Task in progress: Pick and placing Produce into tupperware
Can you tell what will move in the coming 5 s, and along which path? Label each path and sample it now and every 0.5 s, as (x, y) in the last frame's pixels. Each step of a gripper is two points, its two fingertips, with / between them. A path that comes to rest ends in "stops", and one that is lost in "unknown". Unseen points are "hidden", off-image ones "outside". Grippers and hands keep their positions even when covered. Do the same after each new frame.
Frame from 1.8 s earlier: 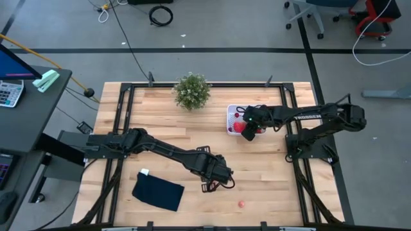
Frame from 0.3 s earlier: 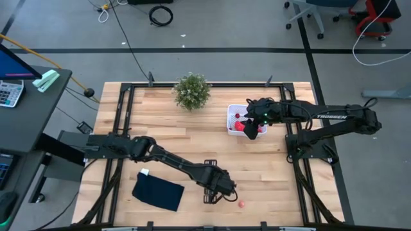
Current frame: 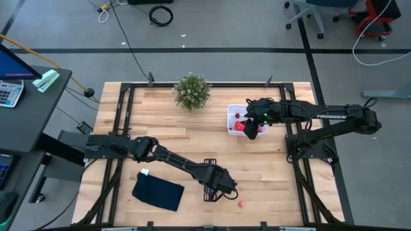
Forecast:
robot's left gripper: (212, 177)/(212, 186) (213, 177)/(213, 183) (220, 170)/(220, 173) (237, 134)/(238, 136) (241, 119)/(242, 122) (240, 121)/(241, 128) (232, 120)/(232, 127) (209, 115)/(211, 121) stops
robot's right gripper: (241, 123)/(245, 116) (242, 123)/(245, 116) (264, 145)/(267, 139) (266, 155)/(270, 148) (260, 163)/(263, 157) (253, 161)/(256, 155) (250, 193)/(250, 186) (240, 216)/(238, 207) (243, 209)/(242, 200) stops

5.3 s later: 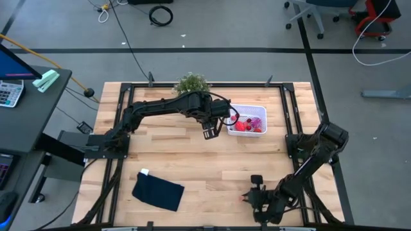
small pink fruit: (242, 198) (253, 146) (260, 121) (256, 124) (252, 128) stops
robot's left gripper: (210, 116)/(211, 122) (210, 117)/(211, 121) (210, 117)/(212, 121) (213, 116)/(215, 120) (205, 117)/(207, 122) (199, 122)/(200, 127) (171, 101)/(173, 107) (131, 91)/(132, 96) (128, 102)/(129, 107) (152, 127)/(151, 132) (160, 132)/(159, 136)
robot's right gripper: (242, 200)/(242, 196) (252, 147)/(253, 145) (260, 120)/(262, 118) (254, 126)/(257, 123) (251, 119)/(257, 113) (267, 127)/(269, 120) (280, 126)/(283, 119) (265, 163)/(259, 154) (261, 158)/(256, 149) (261, 159)/(255, 149) (256, 161)/(250, 151)

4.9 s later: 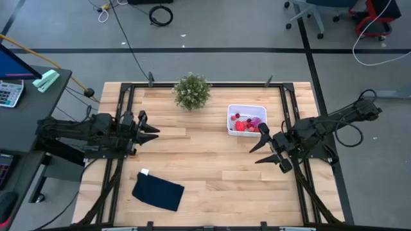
robot's right gripper: (255, 163)/(250, 153) (259, 160)/(254, 150) (258, 157)/(253, 148) (262, 154)/(258, 145) (263, 151)/(259, 141) (264, 154)/(260, 145) (264, 155)/(259, 146) (261, 156)/(257, 147) stops

